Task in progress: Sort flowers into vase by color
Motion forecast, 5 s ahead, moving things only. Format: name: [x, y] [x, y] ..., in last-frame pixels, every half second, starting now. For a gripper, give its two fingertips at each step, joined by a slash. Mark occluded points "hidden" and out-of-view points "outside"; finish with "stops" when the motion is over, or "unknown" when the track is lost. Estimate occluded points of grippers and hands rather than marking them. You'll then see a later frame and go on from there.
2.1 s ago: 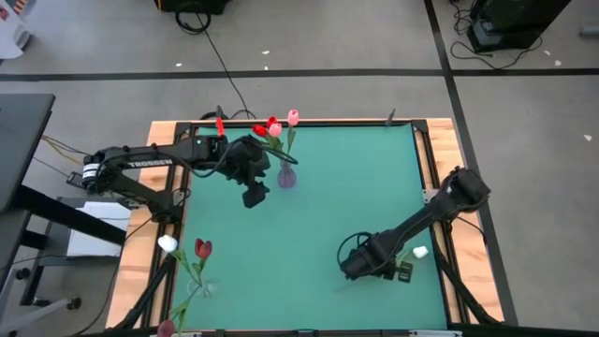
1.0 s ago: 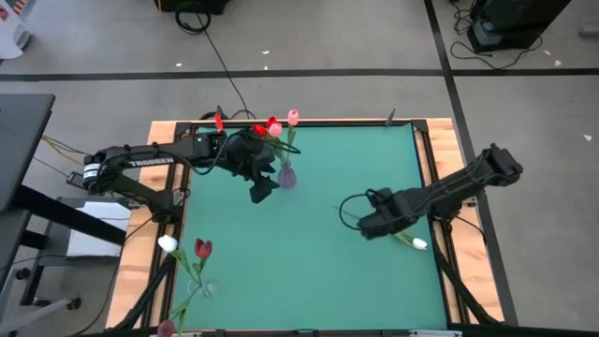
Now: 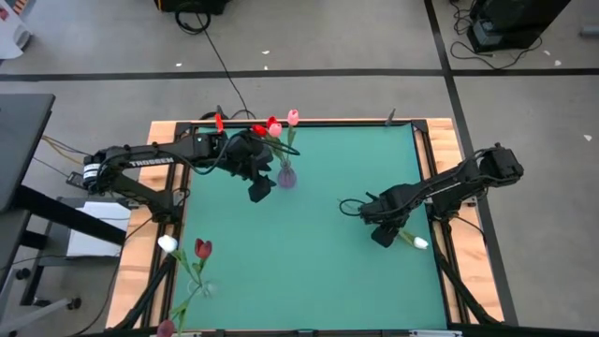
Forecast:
white tulip: [393, 230] [371, 254] [334, 240] [322, 227] [320, 224] [305, 214] [286, 189] [266, 169] [260, 166] [259, 165] [225, 161]
robot's left gripper: [270, 169]/[275, 183] [272, 172]/[274, 188] [298, 185]/[296, 202] [314, 204]/[309, 221] [315, 209]/[313, 216] [303, 211]/[303, 211] [284, 188]/[284, 188] [267, 174]/[267, 174] [255, 169]/[255, 169] [266, 175]/[266, 175] [240, 168]/[240, 169]
robot's right gripper: [391, 233]/[395, 227] [374, 261]/[375, 261] [318, 231]/[320, 233] [315, 226]/[316, 227] [312, 221]/[314, 223] [309, 211]/[312, 218] [324, 167]/[314, 170] [321, 173]/[314, 165] [368, 145]/[369, 138] [384, 158]/[385, 152] [384, 161]/[385, 155]

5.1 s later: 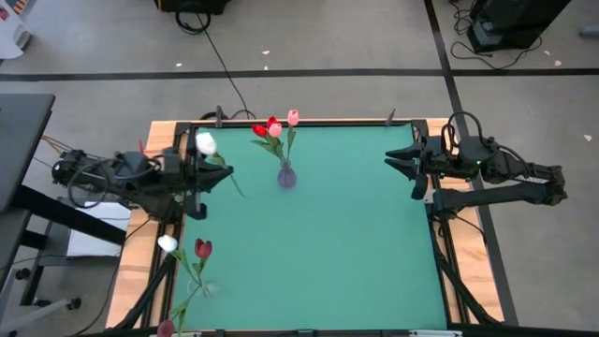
white tulip: [218, 160] [164, 181] [107, 187] [114, 211] [150, 243] [160, 265] [158, 266] [151, 251] [145, 249] [137, 262] [137, 277]
dark red tulip: [201, 262] [201, 262] [201, 262] [201, 262] [201, 262] [206, 274] [213, 286] [211, 277] stops
white tulip: [182, 260] [182, 260] [182, 260] [182, 260] [182, 260] [191, 264] stops
robot's left gripper: [233, 169]/[233, 169] [189, 198]/[189, 198] [122, 203]/[122, 203] [136, 229]/[136, 229] [161, 257]/[161, 257] [169, 278]/[168, 279] [165, 277]/[164, 277] [160, 262]/[159, 262] [163, 252]/[163, 252] [142, 276]/[142, 276] [159, 289]/[159, 289]

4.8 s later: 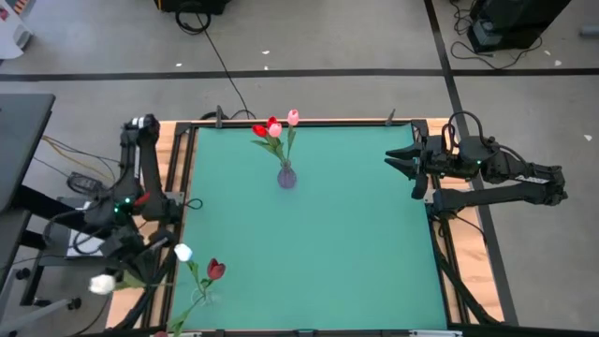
white tulip: [132, 283] [144, 270] [148, 276] [152, 283] [150, 283] [165, 288] [177, 293] stops
robot's left gripper: [147, 291]/[147, 291] [157, 281]/[156, 281] [162, 291]/[162, 291] [161, 295]/[161, 295] [167, 289]/[160, 298] [168, 295]/[159, 306] [161, 291]/[152, 303] [146, 282]/[138, 297] [185, 270]/[179, 284] [266, 179]/[262, 192] [296, 184]/[294, 194]

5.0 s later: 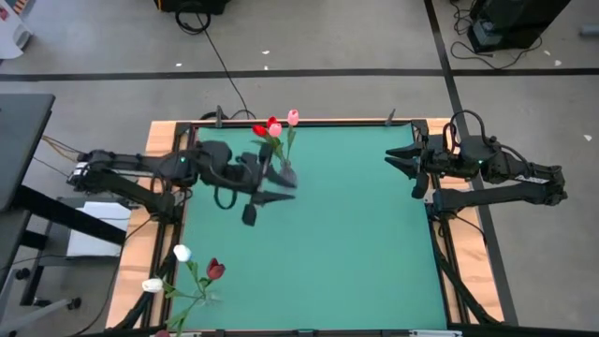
robot's left gripper: [296, 184]/[294, 194] [240, 193]/[239, 198] [238, 203]/[237, 208] [234, 202]/[234, 204] stops
robot's right gripper: [385, 159]/[385, 153] [385, 159]/[385, 152] [385, 159]/[385, 152] [385, 159]/[385, 152] [385, 159]/[385, 152] [385, 159]/[386, 152] [385, 159]/[385, 152] [385, 159]/[385, 152] [390, 156]/[391, 149] [409, 193]/[405, 186] [394, 204]/[391, 197]

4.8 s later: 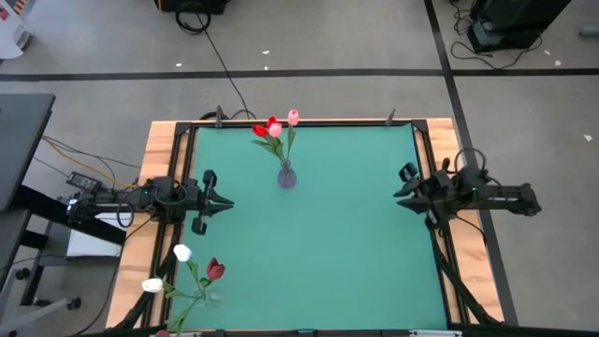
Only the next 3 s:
robot's right gripper: [400, 201]/[396, 194] [386, 207]/[383, 200] [380, 208]/[377, 202] stops

